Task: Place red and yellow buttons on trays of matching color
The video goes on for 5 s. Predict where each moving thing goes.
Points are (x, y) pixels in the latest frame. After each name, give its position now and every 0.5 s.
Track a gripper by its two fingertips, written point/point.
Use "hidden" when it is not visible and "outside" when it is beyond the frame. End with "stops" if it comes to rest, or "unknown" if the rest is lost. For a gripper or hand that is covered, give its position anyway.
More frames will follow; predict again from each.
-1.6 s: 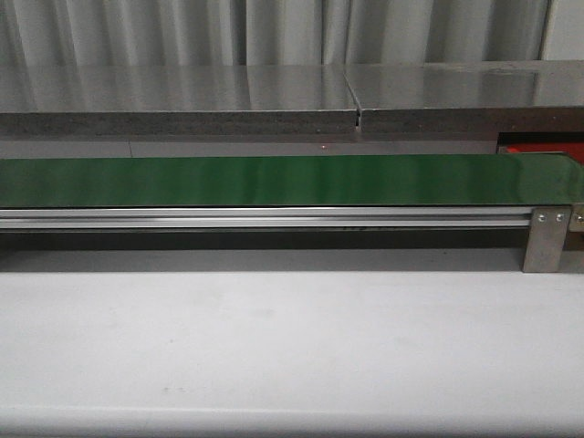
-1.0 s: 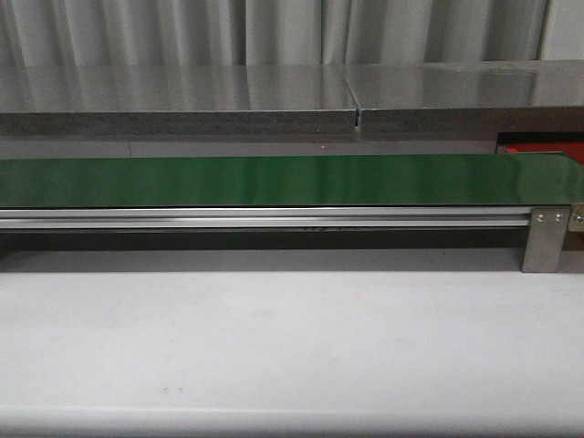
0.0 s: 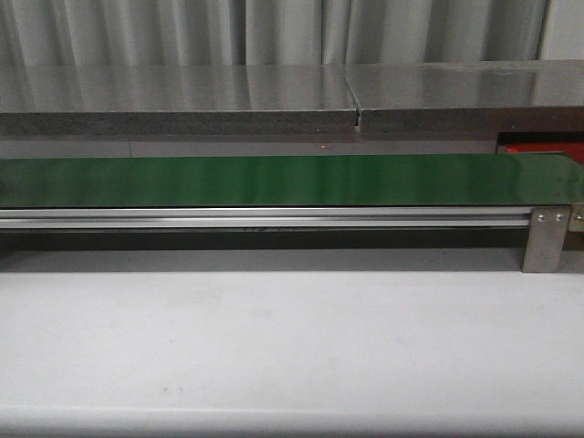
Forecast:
red push button: hidden hidden hidden (21, 152) (46, 152) (73, 152) (101, 152) (132, 151) (160, 151) (188, 151) (213, 151)

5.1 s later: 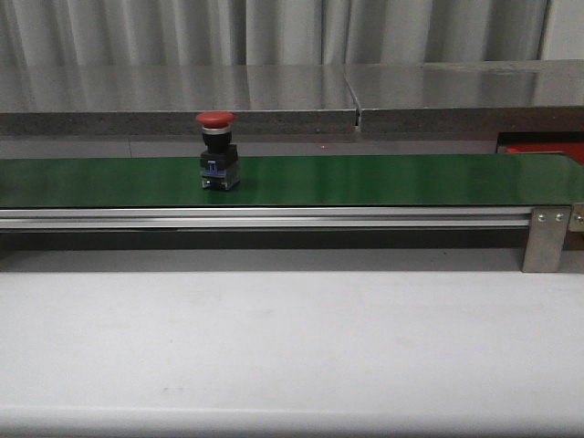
red push button: (218, 151) (247, 151) (276, 151) (305, 151) (334, 150) (363, 150) (392, 149) (422, 149) (452, 148) (481, 147) (506, 145)
yellow push button: hidden (1, 153) (21, 152) (41, 150) (64, 149) (91, 148) (118, 148) (146, 148) (175, 147) (201, 147) (227, 146)
robot's right gripper: outside outside outside outside outside outside outside outside outside (526, 83)/outside (471, 122)/(530, 127)

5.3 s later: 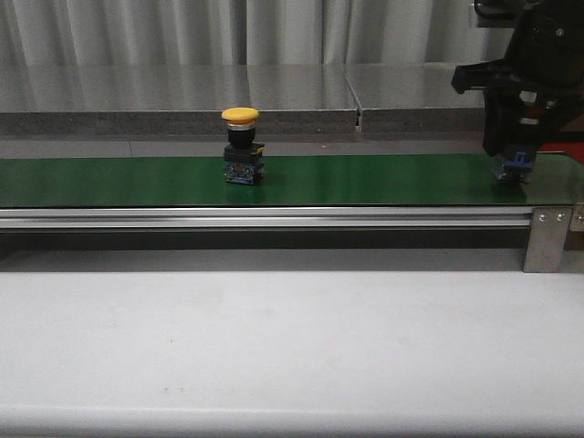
yellow push button: (243, 146) (266, 146) (297, 146) (325, 145) (351, 145) (377, 145) (406, 145) (436, 144) (469, 138) (494, 128) hidden
robot's right gripper: (488, 146)/(521, 148) outside outside outside outside outside (532, 85)/outside (435, 108)/(485, 106) (427, 144)/(455, 142) (528, 88)/(561, 90) outside

